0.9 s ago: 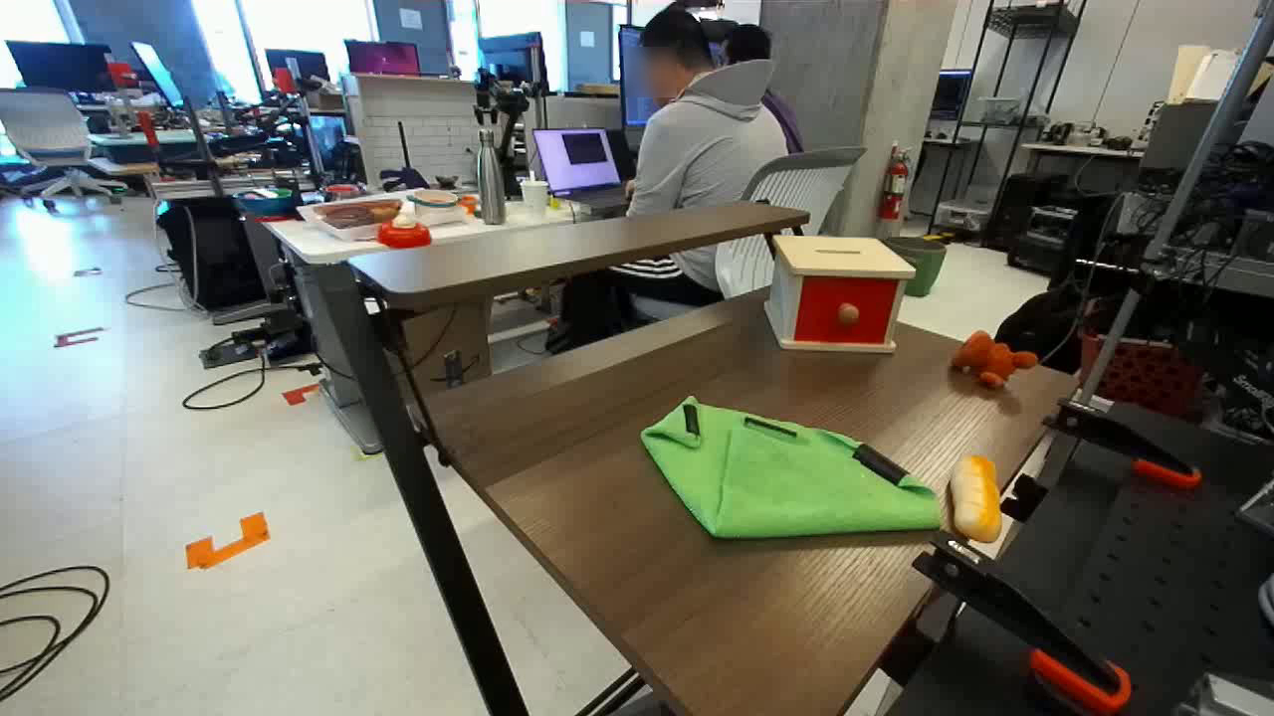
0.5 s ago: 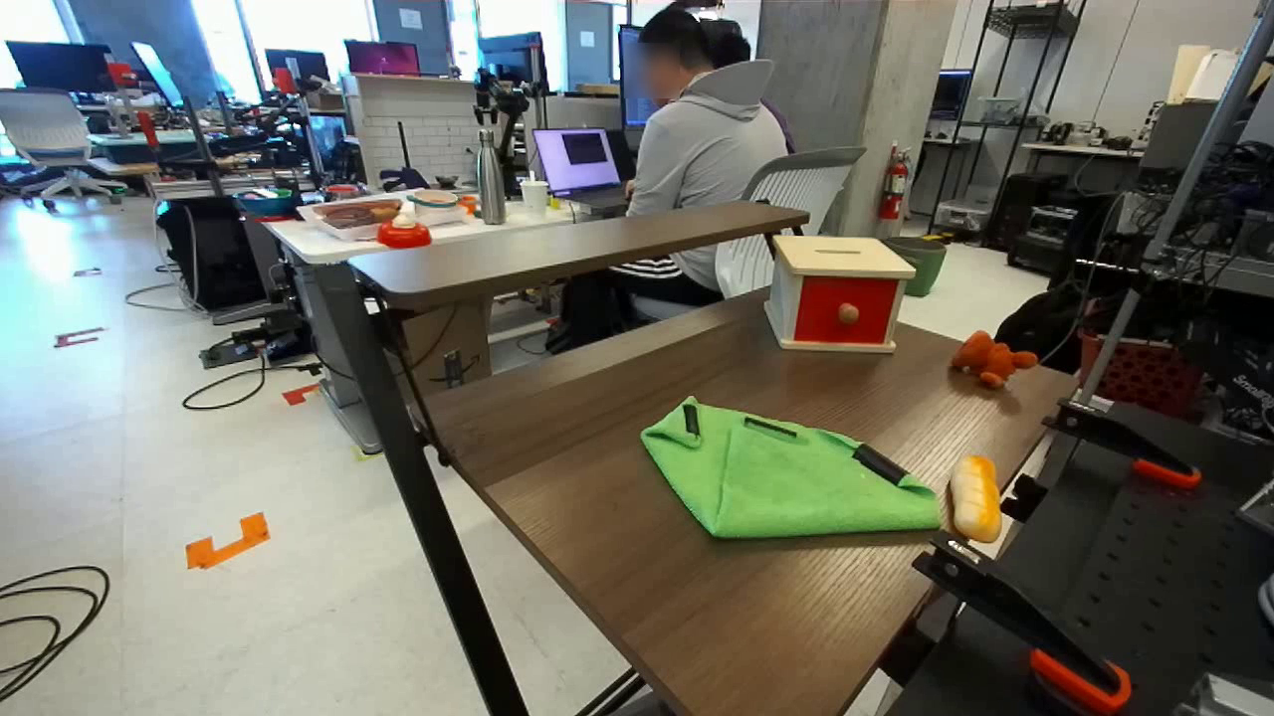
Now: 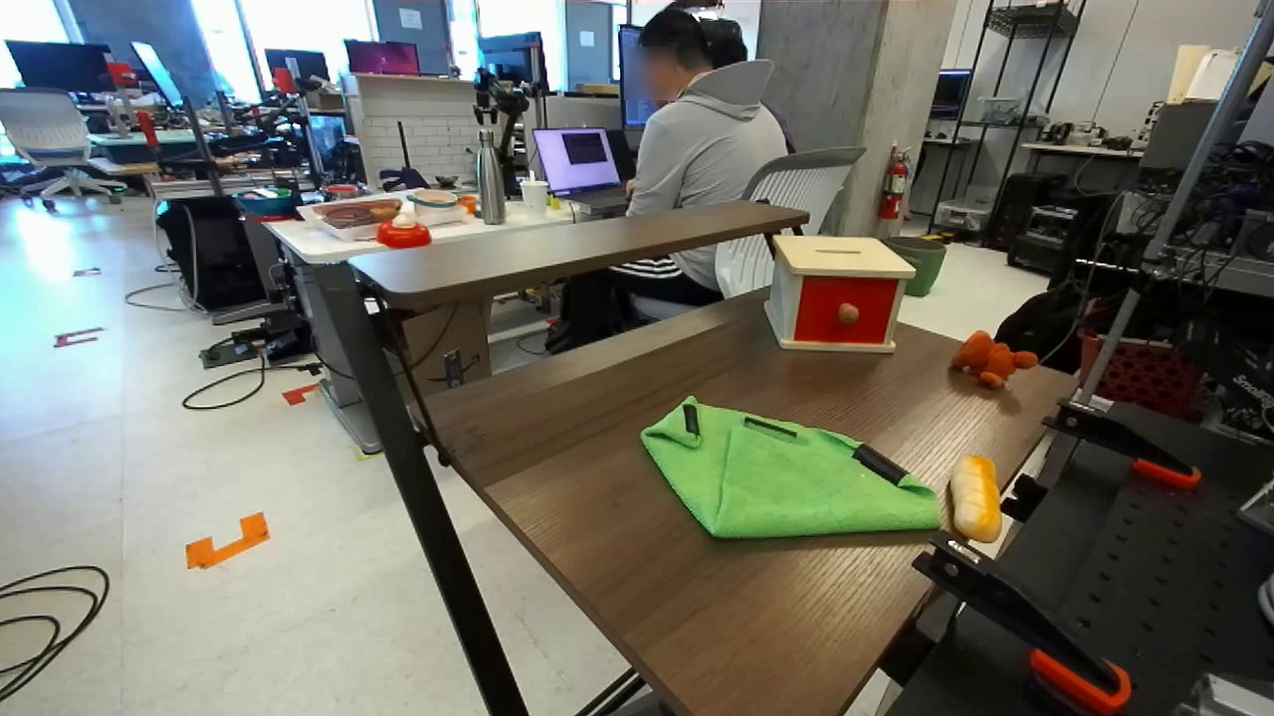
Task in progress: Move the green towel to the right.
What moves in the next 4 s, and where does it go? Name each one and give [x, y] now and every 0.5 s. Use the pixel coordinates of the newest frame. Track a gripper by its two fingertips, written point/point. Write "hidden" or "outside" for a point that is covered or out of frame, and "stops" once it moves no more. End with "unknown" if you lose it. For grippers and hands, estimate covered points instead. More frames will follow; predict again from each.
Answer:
green towel: [780, 475] [780, 475] [780, 475] [780, 475] [779, 474] [778, 473] [774, 453] [789, 422] [806, 404]
gripper: outside [951, 179]/[861, 193] [919, 296]/[838, 322] [878, 386]/[801, 423] [818, 437]/[740, 474] [798, 461]/[723, 502] [790, 438]/[716, 476] [794, 399]/[723, 425] [806, 374]/[736, 393]

